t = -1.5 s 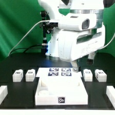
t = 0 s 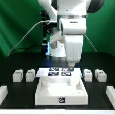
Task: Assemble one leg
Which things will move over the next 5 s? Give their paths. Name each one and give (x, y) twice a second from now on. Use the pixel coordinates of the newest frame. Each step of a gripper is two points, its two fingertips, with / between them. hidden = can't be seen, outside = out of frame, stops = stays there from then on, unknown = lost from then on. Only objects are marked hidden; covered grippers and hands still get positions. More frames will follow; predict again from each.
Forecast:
white square tabletop: (61, 91) (61, 91) (61, 91) (60, 91) (69, 94) (79, 97) (85, 99) (88, 98) stops
gripper: (71, 70)/(69, 64) (58, 84)/(57, 76) (57, 84)/(57, 79) (57, 82)/(57, 81) (57, 82)/(57, 81) (66, 86)/(66, 85) (79, 90)/(78, 89) (80, 90)/(79, 89) (80, 93)/(79, 86) (80, 94)/(78, 85) (79, 91)/(78, 83)

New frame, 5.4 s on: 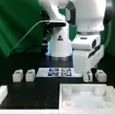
white table leg with tags: (101, 75) (101, 75) (101, 75) (101, 75) (101, 75) (101, 75) (101, 75) (102, 75) (102, 75) (103, 68) (102, 62)
gripper: (87, 81)/(92, 74) (94, 79)/(108, 74) (98, 76)/(114, 73) (98, 73)/(114, 71) (98, 74)/(113, 72) (97, 76)/(112, 74) (96, 76)/(110, 75) (100, 76)/(106, 75) (100, 76)/(106, 75) (100, 67)/(107, 65) (98, 52)/(106, 51)

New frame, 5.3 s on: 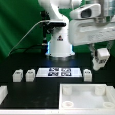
white table leg with tags: (101, 59) (87, 65) (96, 74) (105, 83) (108, 88) (109, 92) (109, 93) (107, 93) stops
gripper: (97, 56)/(105, 55) (83, 58)/(93, 58) (92, 65)/(101, 65) (98, 77)/(108, 76) (103, 84)/(113, 82) (103, 88)/(113, 86) (103, 90)/(113, 88) (98, 90)/outside (98, 93)/outside (94, 86)/(114, 81) (99, 82)/outside

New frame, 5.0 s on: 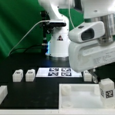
white table leg with tags: (107, 93) (108, 93) (108, 93) (109, 93) (108, 94) (109, 94) (110, 94) stops
gripper: (99, 82)/outside (96, 92)/outside (101, 91)/outside (104, 91)/(114, 88) (101, 90)/(112, 91) (102, 89)/(110, 91) (109, 87)/(114, 91) (102, 88)/outside (100, 90)/outside (106, 90)/outside (108, 88)/outside

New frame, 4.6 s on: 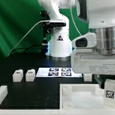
white table leg with tags: (111, 94) (111, 94) (110, 95) (110, 95) (110, 95) (110, 95) (110, 95) (108, 95) (107, 95) stops
gripper: (106, 89)/outside (110, 87)/outside outside (102, 87)/outside (98, 90)/outside (104, 90)/outside (103, 90)/(114, 90) (104, 90)/(114, 91) (98, 90)/outside (97, 90)/outside (103, 90)/(114, 91)

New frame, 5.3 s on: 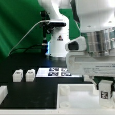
white square tabletop: (85, 99) (88, 98) (88, 98) (88, 98) (88, 98) (88, 98) (88, 99) (88, 99) (84, 98) stops
white table leg with tags: (106, 95) (109, 95) (110, 95) (110, 95) (110, 95) (110, 95) (109, 95) (109, 95) (105, 95) stops
gripper: (102, 90)/(113, 91) (109, 90)/(114, 93) (109, 89)/outside (102, 90)/outside (98, 91)/outside (104, 91)/outside (103, 91)/(114, 91) (104, 91)/(114, 91) (104, 91)/(114, 91) (97, 90)/outside (99, 91)/outside

